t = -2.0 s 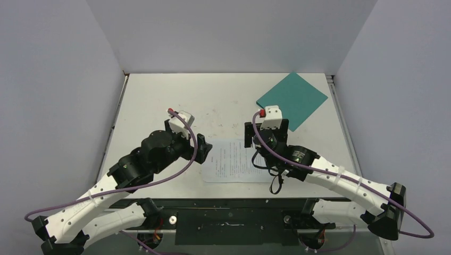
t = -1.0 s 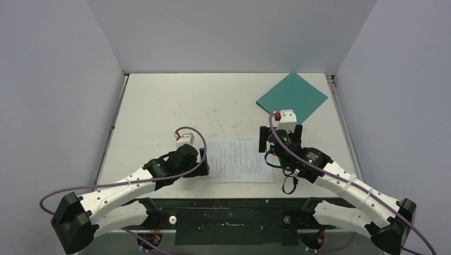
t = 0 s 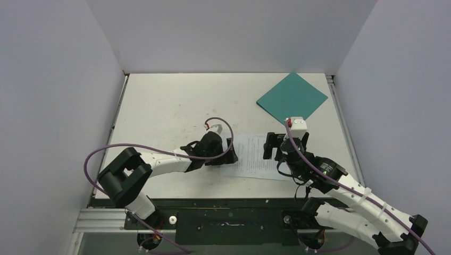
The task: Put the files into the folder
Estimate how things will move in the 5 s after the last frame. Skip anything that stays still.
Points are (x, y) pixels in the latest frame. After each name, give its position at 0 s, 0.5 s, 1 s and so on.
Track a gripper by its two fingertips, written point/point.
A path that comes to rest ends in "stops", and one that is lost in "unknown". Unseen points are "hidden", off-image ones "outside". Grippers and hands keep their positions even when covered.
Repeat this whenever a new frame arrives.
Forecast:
teal folder: (292, 101) (292, 101) (292, 101) (292, 101) (292, 101) (292, 101) (292, 101) (292, 101) (290, 101) (280, 101) (263, 106)
printed white paper sheet: (259, 157) (281, 153) (295, 152) stops
robot's left gripper: (219, 161)/(237, 159) (245, 160)/(263, 161) (261, 163)/(278, 167) (242, 143)/(261, 146) (244, 100)/(263, 101) (249, 99)/(266, 100) (250, 96)/(264, 94) (254, 98)/(266, 95) (255, 100)/(267, 98) (248, 106)/(259, 105) (232, 121)/(241, 120)
robot's right gripper: (265, 145)/(287, 144) (273, 143)/(296, 145) (286, 137)/(309, 143) (287, 121)/(310, 128) (306, 110)/(324, 121) (307, 104)/(323, 116) (305, 107)/(318, 118) (303, 106)/(315, 118) (293, 104)/(305, 115) (284, 104)/(297, 113) (265, 110)/(280, 116)

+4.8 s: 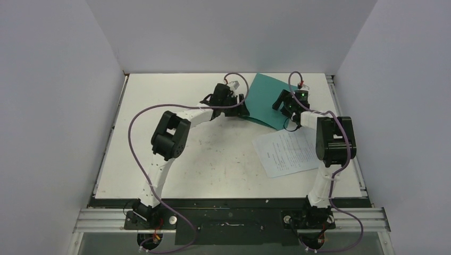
teal folder: (271, 102) (247, 115) (231, 129) (227, 134) stops
printed white paper sheet: (293, 151) (292, 152) (291, 153) (291, 153) (292, 153) (292, 153) (294, 152) (306, 146) (316, 142) stops
robot's left gripper: (240, 114)/(249, 114) (217, 133)/(227, 132) (199, 145)/(210, 143) (193, 155)/(205, 152) (192, 159)/(206, 156) (192, 160)/(209, 157) (192, 156)/(210, 153) (190, 156)/(208, 152) (190, 151)/(207, 146) (193, 152)/(204, 146) (192, 152)/(200, 148)
robot's right gripper: (273, 106)/(287, 113) (251, 121)/(267, 125) (234, 141)/(251, 141) (234, 147)/(252, 146) (245, 167)/(263, 166) (241, 174)/(260, 173) (245, 165)/(264, 165) (266, 150)/(285, 155) (260, 144)/(278, 149) (244, 145)/(262, 147) (239, 145)/(256, 147)

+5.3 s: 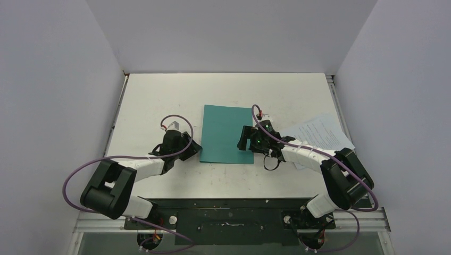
teal folder: (227, 135) (226, 135) (226, 135) (226, 135) (225, 135) (225, 135) (226, 135) (228, 135) (229, 137) (231, 146) (227, 151)
robot's left gripper: (194, 152)/(201, 148) (196, 151)/(199, 149) (196, 151)/(199, 149) (196, 150)/(198, 148) (194, 148)/(196, 147) (196, 146)/(197, 146) (197, 146)/(197, 145) (193, 149)/(197, 146) (193, 149)/(204, 144) (202, 129)/(214, 125) (203, 130)/(215, 126)
robot's right gripper: (238, 146)/(255, 148) (238, 145)/(256, 148) (237, 144)/(254, 147) (235, 146)/(251, 149) (234, 146)/(250, 149) (234, 145)/(248, 148) (244, 151)/(246, 152) (245, 145)/(246, 145) (242, 140)/(243, 140) (231, 144)/(233, 143) (217, 152)/(219, 151)

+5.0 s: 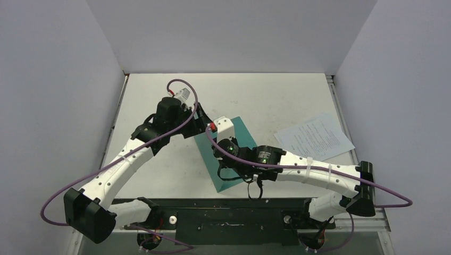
teal folder: (227, 151) (227, 150) (236, 149) (240, 149) (238, 150) stops
robot's left gripper: (203, 130)/(215, 125) (202, 136)/(206, 135) (203, 135)/(204, 135) (202, 133)/(202, 132) (194, 142)/(195, 141) (181, 151)/(192, 144) (177, 152)/(191, 143) (183, 144)/(197, 137) (213, 142)/(229, 139) (239, 150)/(255, 151) (264, 141)/(278, 143)
robot's right gripper: (218, 152)/(219, 151) (210, 156)/(211, 155) (207, 160)/(229, 147) (228, 154)/(251, 147) (234, 156)/(254, 152) (233, 160)/(252, 157) (230, 157)/(249, 154) (233, 152)/(253, 151) (255, 142)/(276, 145) (282, 147)/(303, 156) (298, 147)/(315, 161)

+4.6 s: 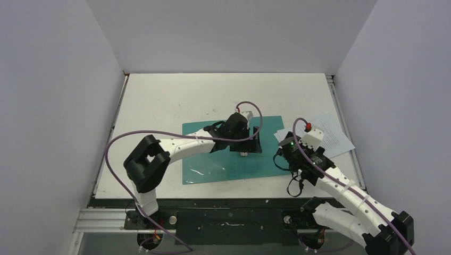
printed white paper sheet: (314, 140) (314, 140) (314, 139) (313, 136) (313, 135) (312, 135) (311, 135) (311, 135) (311, 135) (305, 135) (300, 137)
robot's left gripper: (246, 150)/(261, 150) (270, 138)/(284, 139) (279, 134)/(291, 136) (274, 134)/(286, 135) (271, 137)/(283, 137) (267, 137)/(279, 138) (269, 131)/(281, 131) (281, 124)/(291, 123) (280, 129)/(290, 127) (268, 130)/(278, 129) (257, 129)/(269, 128)
robot's right gripper: (286, 148)/(306, 158) (302, 147)/(317, 161) (306, 149)/(319, 165) (301, 146)/(311, 157) (301, 153)/(303, 155) (298, 157)/(299, 158) (297, 143)/(304, 149) (301, 136)/(312, 146) (301, 134)/(313, 145) (286, 135)/(298, 144) (272, 141)/(285, 149)

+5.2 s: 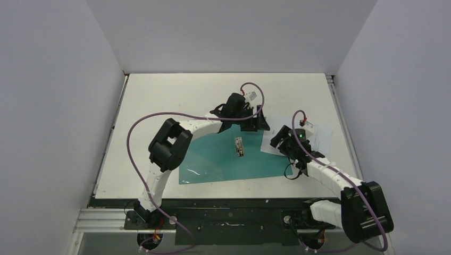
printed white paper sheet: (297, 139) (297, 139) (297, 139) (297, 138) (296, 137) (295, 136) (293, 134) (289, 132) (274, 132) (257, 139) (245, 158)
robot's left gripper: (258, 129)/(269, 128) (271, 121)/(282, 121) (271, 124)/(283, 123) (267, 122)/(279, 122) (269, 124)/(280, 123) (272, 127)/(280, 126) (275, 130)/(276, 130) (277, 121)/(277, 121) (266, 122)/(267, 122) (250, 136)/(251, 137) (233, 154)/(233, 155)
robot's right gripper: (273, 140)/(286, 148) (293, 132)/(310, 145) (309, 135)/(323, 150) (314, 140)/(327, 155) (310, 140)/(322, 155) (306, 137)/(319, 152) (306, 139)/(318, 154) (307, 126)/(322, 140) (288, 119)/(307, 124) (280, 122)/(298, 117) (247, 154)/(256, 135)

